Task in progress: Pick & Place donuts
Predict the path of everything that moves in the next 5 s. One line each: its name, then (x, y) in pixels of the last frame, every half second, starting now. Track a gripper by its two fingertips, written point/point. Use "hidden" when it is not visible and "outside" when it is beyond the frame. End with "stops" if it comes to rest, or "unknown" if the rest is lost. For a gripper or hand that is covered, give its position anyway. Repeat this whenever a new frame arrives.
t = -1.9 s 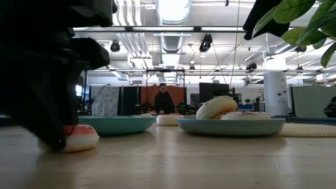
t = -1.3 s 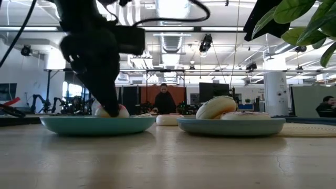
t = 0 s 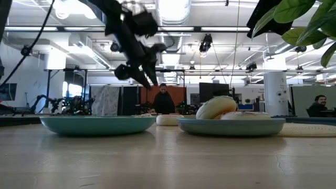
pink frosted donut: (170, 120) (170, 120) (172, 120) (173, 120) (195, 93) (225, 82) (228, 101) (228, 106) (220, 100) (215, 102) (213, 105)
pale donut with purple drizzle: (245, 118) (245, 118) (247, 118) (248, 118) (248, 118) (252, 119) (249, 118) (245, 118) stops
robot's left gripper: (152, 88)/(156, 86) (157, 113)/(164, 108) (161, 123)/(169, 118) (167, 123)/(169, 122) (191, 81)/(191, 80) (217, 88)/(217, 88) (220, 101)/(220, 101) (215, 104)/(219, 103) (206, 95)/(214, 94) (203, 92)/(212, 92) (203, 96)/(211, 96)
robot's right gripper: (248, 29)/(249, 36) (242, 35)/(245, 42) (243, 40)/(247, 46) (245, 41)/(249, 47) (249, 26)/(252, 32) (254, 31)/(256, 36) (256, 30)/(258, 36) stops

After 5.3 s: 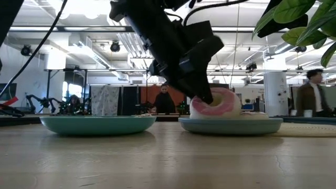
robot's left gripper: (202, 99)/(209, 100) (203, 96)/(207, 99) (200, 93)/(208, 95) (202, 82)/(210, 85) (199, 73)/(207, 75) (191, 42)/(196, 25) (165, 29)/(170, 5) outside (150, 29)/(145, 10) (115, 76)/(114, 62) (84, 94)/(81, 81)
robot's right gripper: (257, 31)/(258, 36) (257, 31)/(259, 36) (261, 39)/(263, 49) (251, 45)/(253, 60) (252, 48)/(254, 62) (260, 41)/(260, 54) (282, 40)/(284, 50) outside/(287, 12) (294, 33)/(285, 44) (294, 46)/(285, 55) (294, 50)/(286, 59)

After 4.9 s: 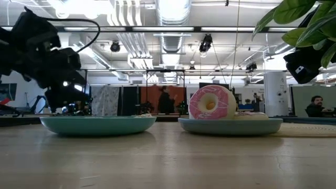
robot's left gripper: (89, 94)/(87, 81) (81, 67)/(73, 53) (83, 48)/(72, 42) stops
robot's right gripper: (294, 49)/(286, 59) (294, 49)/(286, 59) (294, 49)/(286, 59) (294, 50)/(286, 59) (293, 49)/(286, 58) (292, 37)/(282, 44) (298, 23)/(286, 29) (297, 26)/(285, 32) stops

